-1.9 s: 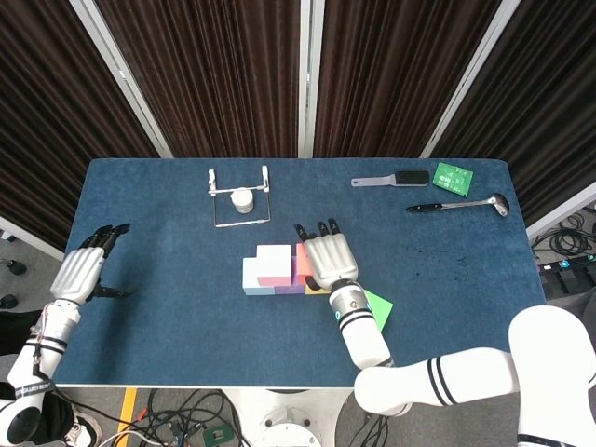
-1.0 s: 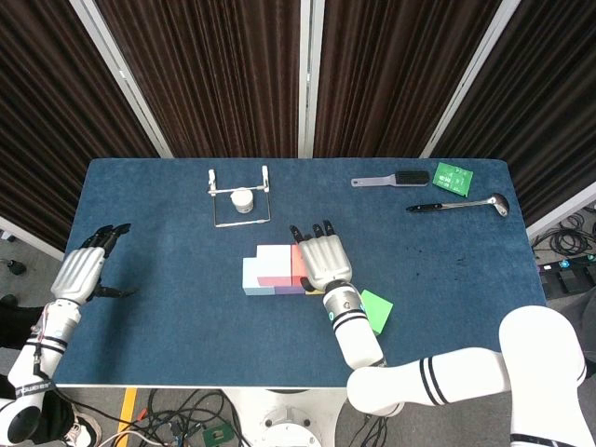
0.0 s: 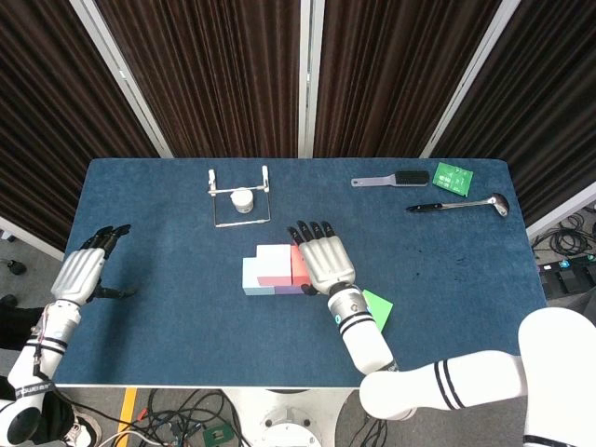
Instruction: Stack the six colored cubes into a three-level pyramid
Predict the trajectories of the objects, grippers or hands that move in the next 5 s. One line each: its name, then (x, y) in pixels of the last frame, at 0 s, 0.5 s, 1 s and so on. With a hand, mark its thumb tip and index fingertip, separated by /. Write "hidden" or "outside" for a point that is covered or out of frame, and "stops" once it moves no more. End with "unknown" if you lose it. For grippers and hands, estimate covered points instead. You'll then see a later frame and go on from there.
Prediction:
green cube: (370, 313) (370, 313) (370, 313) (370, 313) (370, 313) (370, 313) (380, 279) (363, 251) (328, 238) (306, 243) (296, 248)
left robot hand: (137, 291)/(130, 225) (142, 288)/(135, 223) (148, 286)/(141, 221) (151, 288)/(145, 223) (147, 290)/(141, 225) (147, 291)/(140, 227) (145, 291)/(137, 227) (143, 289)/(134, 223) (138, 287)/(129, 221) (134, 287)/(124, 221) (132, 287)/(121, 221)
right robot hand: (302, 286)/(288, 228) (348, 279)/(329, 218) (391, 298)/(360, 248) (402, 318)/(363, 277) (385, 329)/(343, 293) (384, 327)/(344, 286) (391, 295)/(359, 247) (372, 268)/(345, 208) (335, 255)/(310, 189) (309, 260)/(288, 193) (295, 267)/(276, 198)

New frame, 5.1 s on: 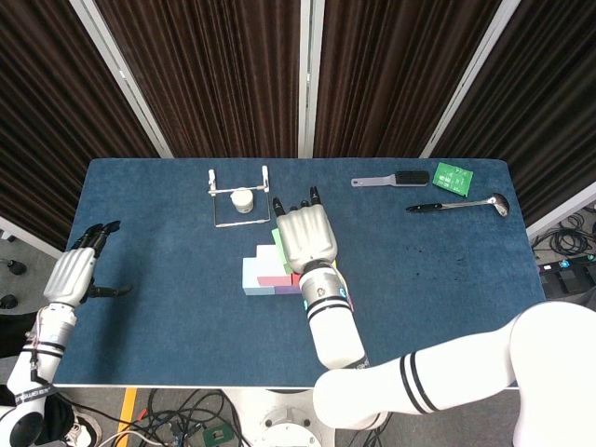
right robot hand: (293, 267)/(275, 198) (288, 271)/(272, 203) (287, 272)/(270, 204) (286, 272)/(269, 205) (285, 272)/(267, 206) (287, 272)/(267, 207) (286, 274)/(260, 207) (289, 270)/(252, 210) (309, 261)/(269, 205) (304, 267)/(263, 215) (296, 265)/(256, 212)

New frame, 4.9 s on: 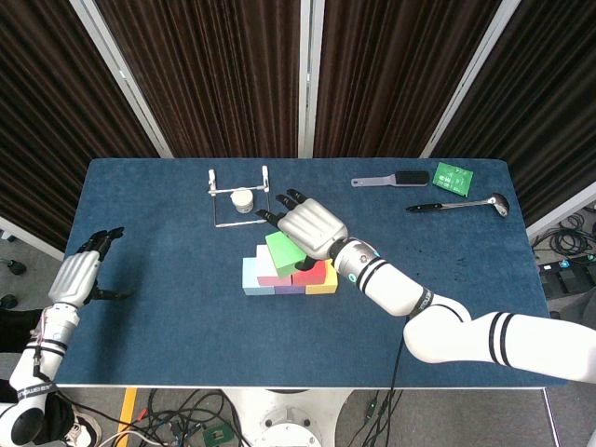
right robot hand: (296, 265)/(256, 212) (291, 264)/(253, 208) (290, 261)/(257, 201) (295, 262)/(268, 198) (295, 264)/(271, 199) (292, 266)/(269, 202) (291, 267)/(271, 202) (290, 269)/(271, 205) (288, 270)/(269, 206) (288, 269)/(269, 205) (287, 265)/(268, 200)

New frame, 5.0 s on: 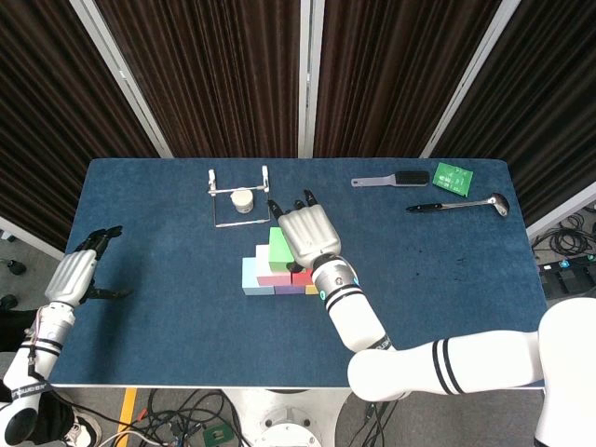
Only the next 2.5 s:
right robot hand: (287, 265)/(268, 200) (285, 267)/(264, 203) (284, 268)/(264, 205) (285, 271)/(264, 208) (296, 272)/(272, 205) (379, 274)/(364, 203)

